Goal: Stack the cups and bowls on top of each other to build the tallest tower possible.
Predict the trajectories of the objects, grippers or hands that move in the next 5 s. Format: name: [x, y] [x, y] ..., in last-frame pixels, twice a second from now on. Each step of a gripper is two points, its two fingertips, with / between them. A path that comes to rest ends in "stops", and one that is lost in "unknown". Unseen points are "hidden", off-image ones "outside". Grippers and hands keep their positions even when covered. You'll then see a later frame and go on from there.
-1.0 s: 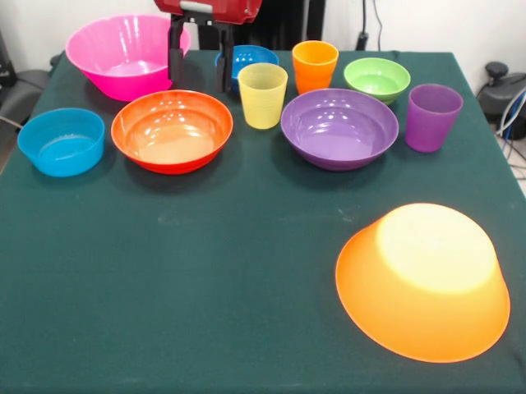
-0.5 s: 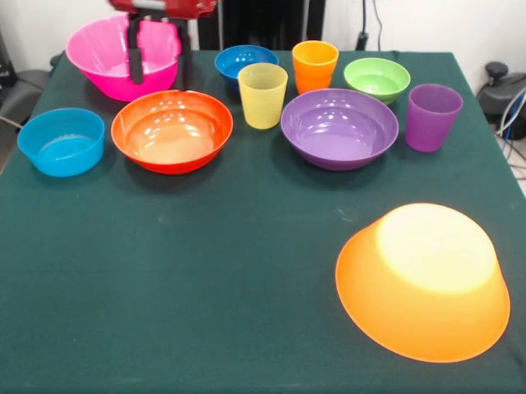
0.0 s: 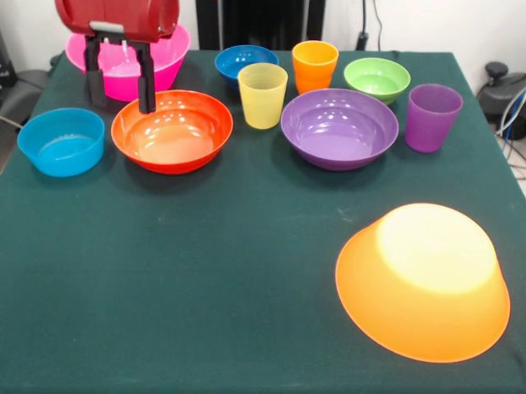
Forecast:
light blue bowl: [62, 142] [62, 142] [62, 142] [62, 142] [62, 142] [62, 142] [62, 142] [50, 137] [48, 133] [48, 118] [37, 126]
robot gripper: [98, 106]/[147, 112] [85, 133]/[135, 141] [63, 161]/[111, 171] [52, 172]/[95, 184] [28, 159]/[66, 175] [18, 143]/[52, 160] [32, 141]/[61, 160] [54, 143]/[81, 160] [64, 147]/[89, 164] [65, 150]/[90, 167] [49, 137]/[76, 160]

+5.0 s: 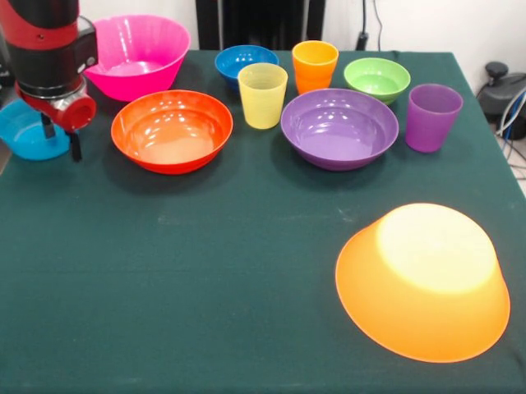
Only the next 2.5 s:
light blue bowl: [37, 126] [37, 126] [30, 132] [31, 136] [24, 135] [3, 125]
robot gripper: [49, 137]/[76, 160] [45, 139]/[72, 163] [50, 151]/[77, 175] [58, 161]/[64, 168] [46, 157]/[53, 164] [26, 145]/[34, 153]

